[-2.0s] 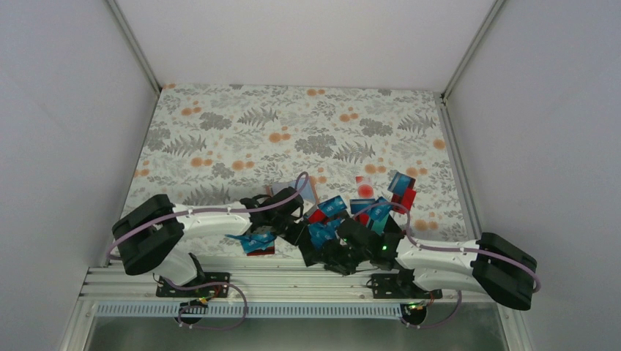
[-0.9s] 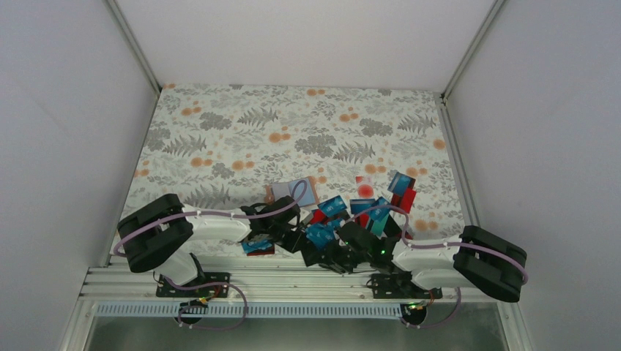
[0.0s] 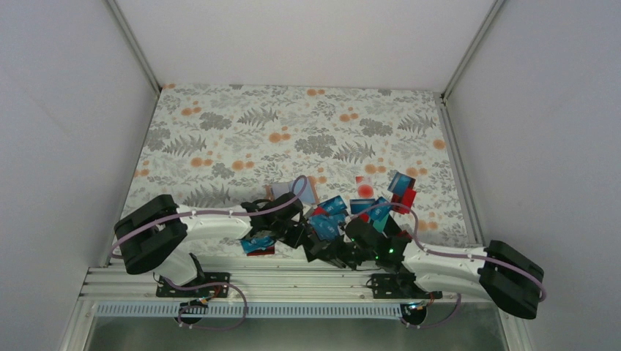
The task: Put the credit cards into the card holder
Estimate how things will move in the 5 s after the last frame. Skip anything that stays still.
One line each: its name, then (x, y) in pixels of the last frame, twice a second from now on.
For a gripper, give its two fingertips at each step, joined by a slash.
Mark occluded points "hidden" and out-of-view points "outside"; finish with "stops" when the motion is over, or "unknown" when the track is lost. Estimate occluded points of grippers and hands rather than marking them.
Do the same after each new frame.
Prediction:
plain black card: (312, 247) (320, 235) (312, 197) (310, 177) (307, 155) (305, 133) (304, 129) (304, 130) (301, 136) (286, 167) (282, 186)
robot's left gripper: (304, 239)/(307, 240) (306, 221)/(310, 223) (285, 183)/(296, 185) (273, 155)/(284, 155) (286, 139)/(290, 142) (290, 135)/(291, 138) (295, 135)/(295, 136) (298, 136)/(298, 137) (297, 140)/(297, 140) (280, 183)/(280, 183) (279, 191)/(280, 191)
robot's right gripper: (319, 256)/(319, 256) (326, 248)/(326, 248) (317, 207)/(318, 208) (321, 161)/(322, 162) (318, 149)/(318, 149) (317, 146)/(317, 146) (316, 145)/(316, 145) (315, 145)/(315, 145) (312, 141)/(315, 140) (311, 160)/(319, 164) (309, 179)/(316, 183)

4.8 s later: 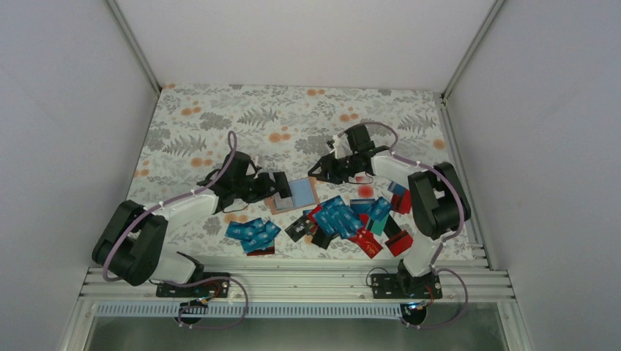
plain black card: (281, 185) (282, 189) (284, 191) (285, 194) (285, 196) (286, 199) (288, 200) (288, 199) (290, 198) (292, 196) (295, 195)
robot's left gripper: (279, 187)/(280, 187) (280, 193)/(280, 193) (282, 194)/(283, 194) (283, 195)/(284, 195) (283, 198)/(284, 198) (284, 202)/(285, 202) (286, 203)/(287, 202) (287, 201)/(287, 201) (285, 196)/(286, 196) (289, 196)/(290, 196) (293, 198)/(293, 197)
robot's right gripper: (309, 174)/(317, 178) (309, 183)/(315, 186) (309, 185)/(315, 188) (308, 188)/(313, 191) stops

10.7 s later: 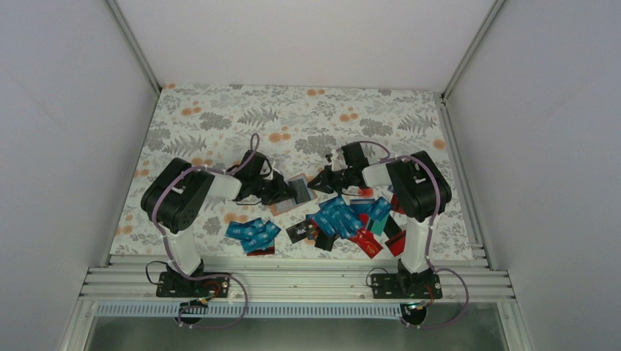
plain black card: (300, 192) (299, 191) (309, 190) (316, 190) (325, 190) (323, 191) (312, 187) stops
tan card holder with clear sleeves: (292, 195) (292, 195) (302, 192) (308, 192) (316, 192) (315, 192) (305, 189) stops
robot's left gripper: (296, 195)/(296, 195) (288, 199)/(299, 193) (278, 195)/(290, 192) (303, 185)/(306, 185) (314, 187)/(316, 187) (311, 191)/(312, 191) (300, 189)/(302, 189) (305, 190)/(306, 190) (307, 192)/(307, 192) (307, 192)/(308, 192) (301, 190)/(301, 190)
robot's right gripper: (309, 186)/(309, 187) (305, 182)/(311, 186) (312, 184)/(324, 188) (315, 185)/(333, 189) (319, 175)/(341, 177) (316, 181)/(335, 184) (313, 183)/(330, 187) (312, 183)/(327, 187) (310, 186)/(325, 191) (308, 185)/(322, 190) (302, 182)/(315, 186)

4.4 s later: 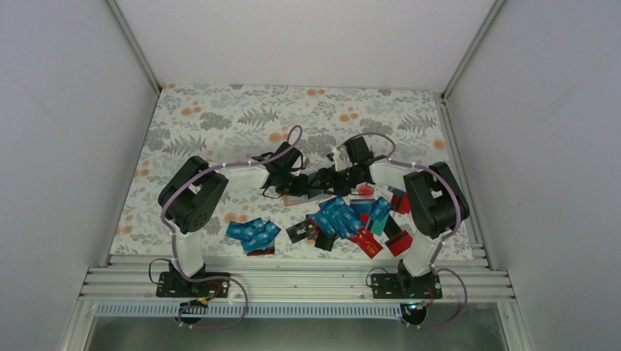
robot's left gripper: (307, 192)/(308, 192) (306, 191)/(307, 191) (278, 181)/(280, 181) (270, 195)/(275, 196) (310, 204)/(315, 206) (325, 232)/(338, 233) (336, 247)/(349, 244) (340, 245)/(351, 239) (342, 241)/(350, 236) (343, 238)/(344, 238) (343, 236)/(343, 235)
robot's right gripper: (309, 186)/(323, 191) (306, 183)/(319, 187) (283, 183)/(296, 186) (283, 188)/(299, 189) (334, 214)/(354, 223) (348, 208)/(360, 213) (349, 208)/(358, 212) stops

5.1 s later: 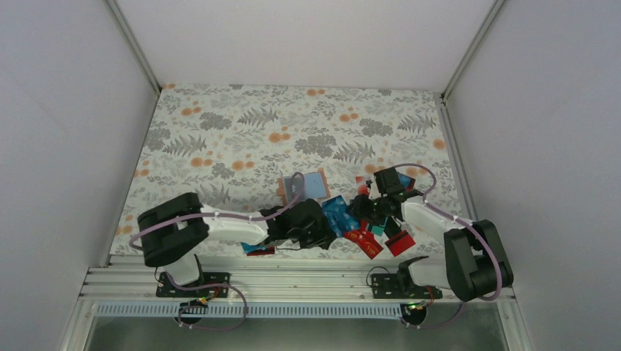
blue card: (345, 218) (334, 202) (317, 158) (327, 156) (325, 155) (324, 158) (318, 164) (296, 178) (292, 188) (294, 185) (296, 183)
robot's left gripper: (334, 236)/(335, 236) (309, 207)/(310, 207) (315, 174)/(315, 175) (321, 171)/(321, 172) (316, 167)/(322, 172) (312, 158)/(318, 163) (317, 159)/(317, 159) (292, 177)/(293, 177) (291, 186)/(291, 186) (294, 183)/(294, 183) (294, 181)/(294, 181)
robot's right gripper: (347, 211)/(358, 216) (333, 186)/(348, 193) (324, 167)/(329, 165) (328, 159)/(329, 156) (329, 159)/(329, 159) (329, 161)/(329, 161) (326, 161)/(326, 158) (323, 171)/(330, 174) (323, 183)/(328, 186) stops

